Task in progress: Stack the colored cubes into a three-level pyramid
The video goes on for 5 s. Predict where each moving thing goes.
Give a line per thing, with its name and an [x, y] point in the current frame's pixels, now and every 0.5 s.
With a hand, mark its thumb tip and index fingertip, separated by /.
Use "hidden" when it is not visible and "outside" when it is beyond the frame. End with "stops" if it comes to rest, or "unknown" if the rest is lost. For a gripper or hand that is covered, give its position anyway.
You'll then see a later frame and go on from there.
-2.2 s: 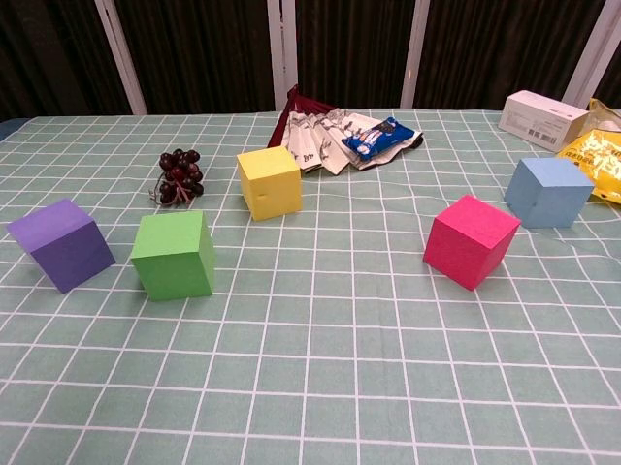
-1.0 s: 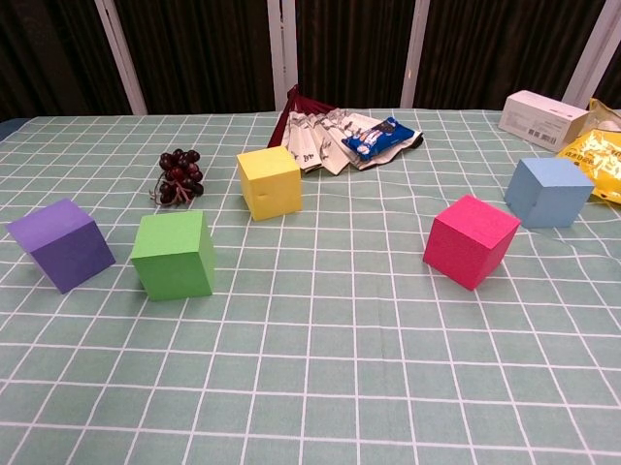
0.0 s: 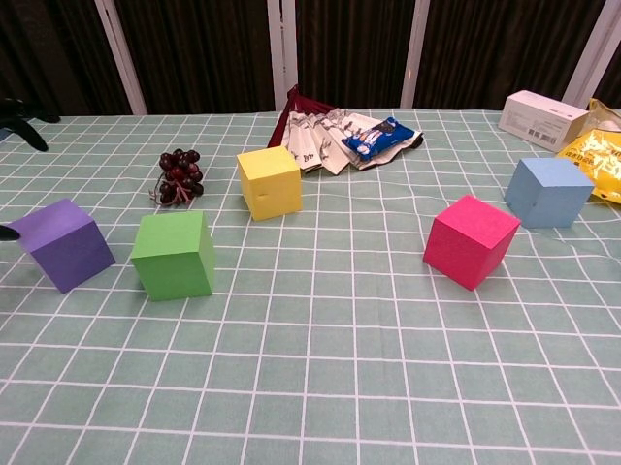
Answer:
green cube: [175, 255] [175, 255] [193, 246] [230, 230] [298, 212] [359, 219] [367, 215] [362, 210] stops
left robot hand: [17, 235]/[46, 149] [145, 256]/[159, 192] [186, 256]/[192, 201] [233, 241]/[234, 191] [302, 222]/[300, 174] [364, 229]/[358, 183] [373, 225]/[365, 179] [367, 219]/[360, 173] [363, 218]/[359, 161] [334, 197]/[333, 126] [277, 175]/[272, 114]

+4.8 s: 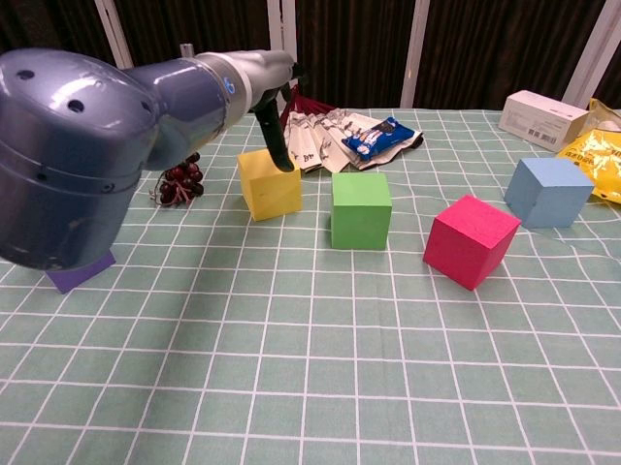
yellow cube: [270, 182] [270, 182] [270, 182] [270, 182] [274, 178] [272, 176] [278, 188] [290, 201] [293, 205] [296, 206] [296, 208]
left robot hand: [291, 170]/[288, 101] [255, 184]/[247, 135] [263, 191]/[253, 144] [275, 191]/[260, 150] [278, 184]/[266, 145] [270, 182]/[271, 142] [276, 195]/[282, 154] [288, 208]/[295, 166] [291, 213]/[299, 170] [293, 215]/[302, 171] [295, 217]/[302, 173]

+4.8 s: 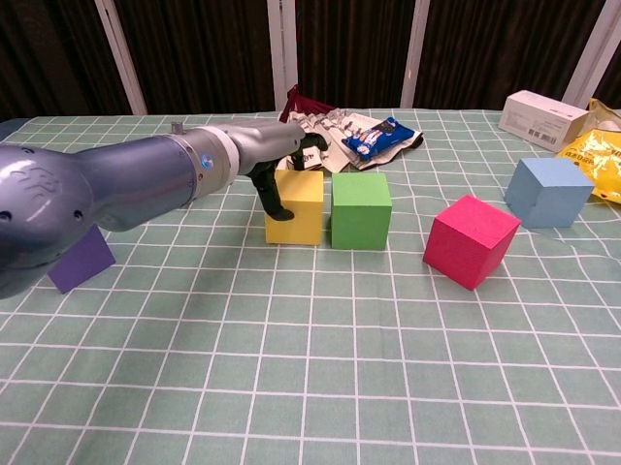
green cube: [361, 211] [361, 211] [363, 211] [367, 211] [369, 211] [371, 210] stops
yellow cube: [294, 207] [300, 209] [305, 211] [308, 211] [310, 212] [311, 212] [311, 212] [311, 212] [311, 212] [313, 212] [317, 211]
left robot hand: [292, 216]/[300, 172] [298, 218]/[305, 174] [303, 220]/[310, 175] [307, 220]/[313, 176] [310, 222]/[314, 176] [308, 226]/[316, 172] [291, 222]/[305, 157] [245, 222]/[262, 157] [212, 248]/[233, 188] [229, 269]/[249, 210] [251, 275]/[267, 217]

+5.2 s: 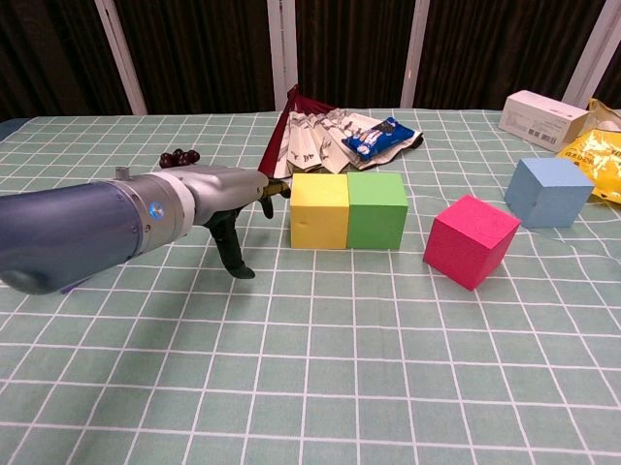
red cube: [471, 241] [471, 241] [471, 241] [471, 241] [471, 241] [471, 241] [471, 241] [471, 241] [488, 238] [497, 237] [500, 235]
left robot hand: [254, 275]/[270, 217] [255, 271]/[271, 214] [245, 265]/[263, 206] [138, 195]/[155, 96] [12, 151]/[10, 46] outside outside outside outside outside outside
right robot hand: outside outside outside outside outside [598, 217]/[570, 104] [471, 243]/[456, 146] [440, 246]/[433, 152] [483, 247]/[476, 156] [502, 246]/[490, 155] [501, 245]/[482, 155]

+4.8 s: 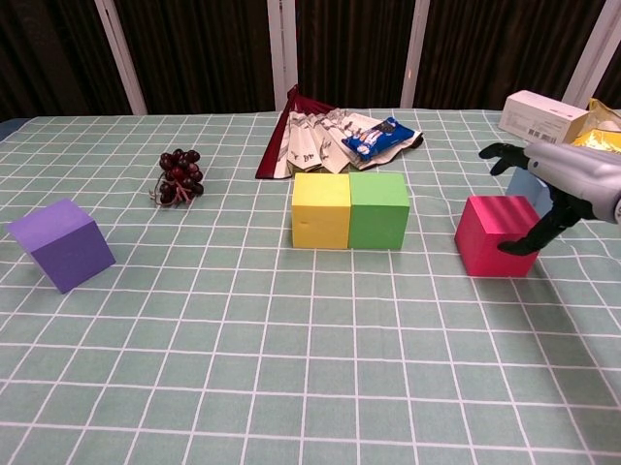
red cube: [499, 236] [501, 233] [493, 224] [476, 215] [460, 209] [452, 208] [446, 207] [441, 207] [439, 209] stops
right robot hand: [499, 246]/[480, 155] [504, 242]/[485, 155] [494, 233]/[475, 146] [476, 225]/[457, 139] [459, 219]/[441, 135] [448, 218]/[432, 135] [441, 217]/[426, 135] [434, 216]/[420, 134] [432, 219]/[418, 137] stops

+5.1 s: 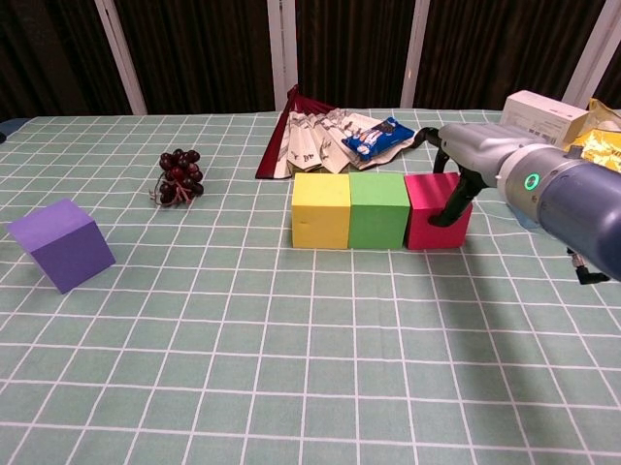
right robot hand: [430, 220]/[416, 139] [430, 221]/[416, 140] [430, 222]/[417, 141] [424, 228]/[408, 146] [429, 222]/[411, 139] [478, 235]/[456, 145] [512, 263]/[486, 173] [525, 283]/[499, 193] [509, 289]/[484, 200] [495, 293]/[472, 203] [484, 294]/[465, 203]

